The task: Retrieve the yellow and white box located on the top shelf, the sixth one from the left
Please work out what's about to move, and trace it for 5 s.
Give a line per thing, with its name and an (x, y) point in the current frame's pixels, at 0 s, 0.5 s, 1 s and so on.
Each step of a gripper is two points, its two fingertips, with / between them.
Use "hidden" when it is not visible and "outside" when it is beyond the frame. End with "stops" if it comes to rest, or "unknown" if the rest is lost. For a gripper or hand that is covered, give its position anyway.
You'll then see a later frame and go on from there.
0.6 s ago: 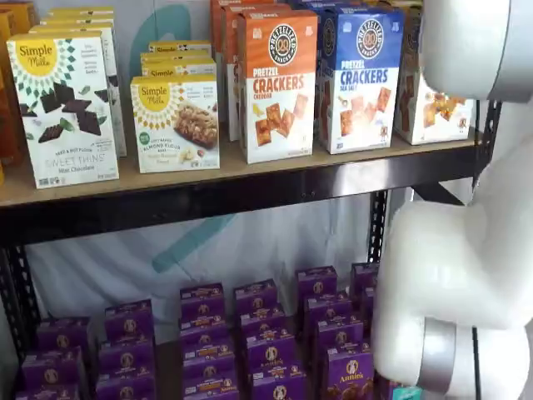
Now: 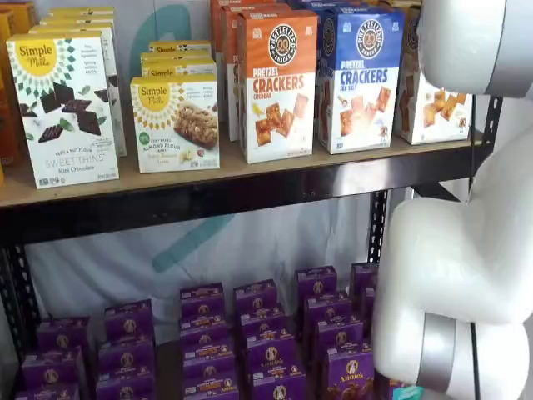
robot gripper: (435, 58)/(505, 57) (432, 53)/(499, 51) (429, 48)/(494, 46) (428, 46)/(491, 44) (428, 46)/(491, 44) (427, 46)/(490, 44) (424, 45)/(486, 43) (424, 45)/(483, 43) stops

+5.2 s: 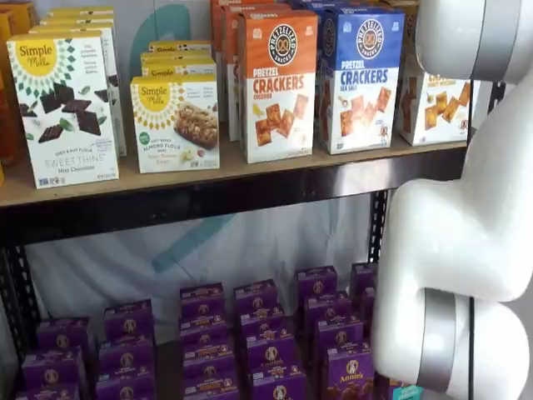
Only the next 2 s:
yellow and white pretzel cracker box: (436, 75) (440, 86) (445, 96) (450, 115) (449, 131)
robot gripper: (426, 46)/(479, 44) (430, 56)/(487, 54) (435, 66)/(495, 65) (440, 86)/(506, 83) (439, 103)/(509, 100)

